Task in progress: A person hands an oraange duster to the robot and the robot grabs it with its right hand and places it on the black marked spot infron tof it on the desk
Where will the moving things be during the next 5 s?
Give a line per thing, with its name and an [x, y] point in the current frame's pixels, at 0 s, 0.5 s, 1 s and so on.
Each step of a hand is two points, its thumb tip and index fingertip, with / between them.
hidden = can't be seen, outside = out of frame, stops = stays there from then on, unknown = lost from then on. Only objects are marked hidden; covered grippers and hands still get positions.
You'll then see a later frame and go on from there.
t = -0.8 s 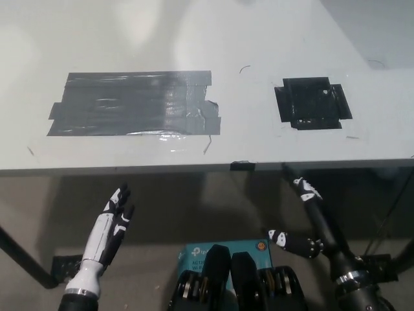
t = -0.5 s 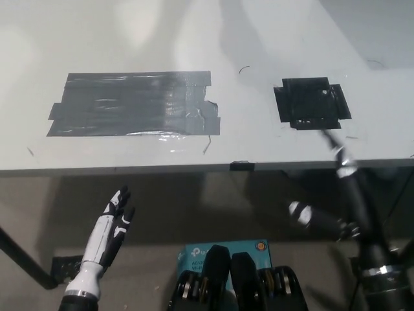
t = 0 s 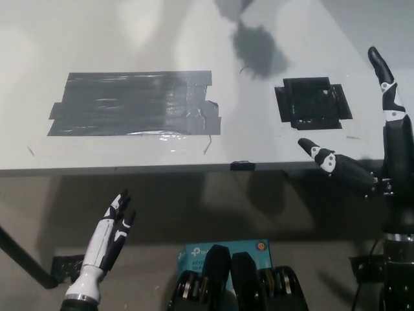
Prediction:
orange duster: hidden [248, 50] [252, 55] [255, 59] [254, 59] [255, 71] [258, 67] [245, 25] [272, 19] [324, 49] [324, 83]
left robot hand: [135, 211]/[126, 190] [138, 213]/[127, 191] [140, 212]/[128, 189] [143, 210]/[129, 187] [146, 207]/[132, 183] [148, 207]/[134, 182] [150, 204]/[135, 179] [149, 201]/[136, 176] [150, 201]/[136, 176] [152, 203]/[136, 178] [156, 208]/[138, 182]
right robot hand: [299, 141]/[372, 47] [283, 93]/[343, 0] [258, 67]/[304, 0] [237, 54]/[270, 5] [233, 88]/[257, 33] [240, 98]/[261, 62] [246, 90]/[265, 65] [231, 49]/[254, 26] [257, 46]/[281, 15] [308, 75]/[334, 48] [312, 104]/[334, 77]
human hand: outside [215, 9]/[221, 1] [218, 13]/[224, 3] [221, 15]/[228, 4] [223, 14]/[229, 4] [227, 23]/[233, 12] [234, 15]/[239, 7] outside outside outside outside

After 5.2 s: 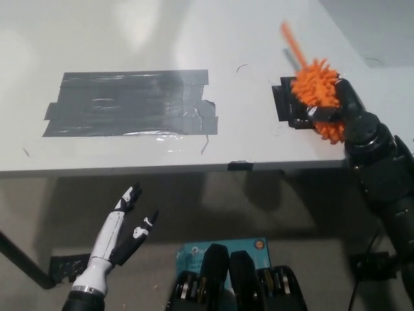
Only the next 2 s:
orange duster: [317, 95] [321, 104] stops
right robot hand: [307, 113]/[327, 84] [307, 112]/[330, 71] [327, 55]/[375, 5] [349, 81]/[412, 21] [313, 199]/[358, 118]

